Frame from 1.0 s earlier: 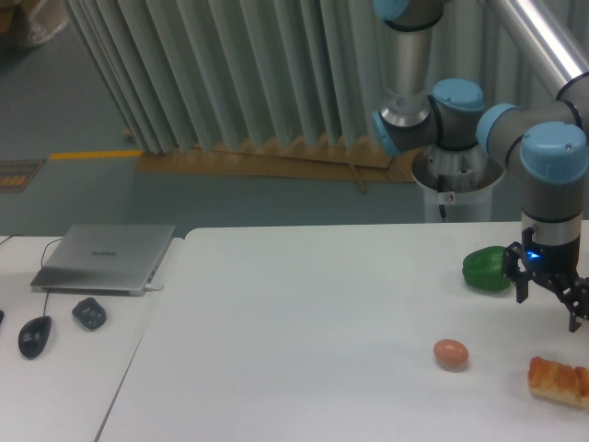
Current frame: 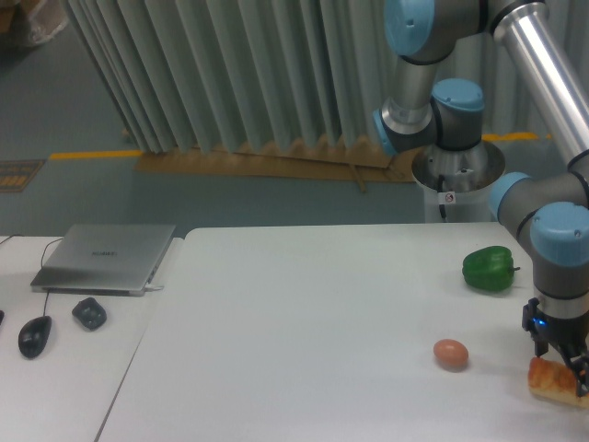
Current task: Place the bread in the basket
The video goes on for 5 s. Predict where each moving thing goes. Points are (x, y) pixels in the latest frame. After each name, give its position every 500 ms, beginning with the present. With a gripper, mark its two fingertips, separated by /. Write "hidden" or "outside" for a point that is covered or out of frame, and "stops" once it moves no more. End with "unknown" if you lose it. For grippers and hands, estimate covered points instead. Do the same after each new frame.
toasted bread piece: (560, 383) (560, 384) (560, 375) (569, 339) (587, 303) hidden hidden hidden hidden hidden hidden
gripper: (587, 395)/(546, 356) (578, 403)/(538, 363) (555, 385)/(548, 377) (561, 344)/(552, 337) outside outside outside outside outside outside outside

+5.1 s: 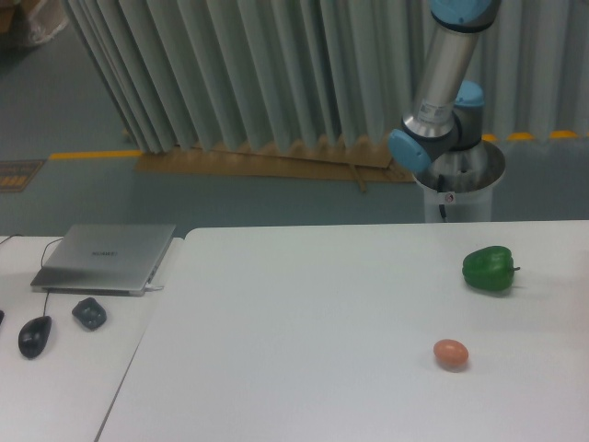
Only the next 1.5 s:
gripper: outside outside outside outside/(565, 260)

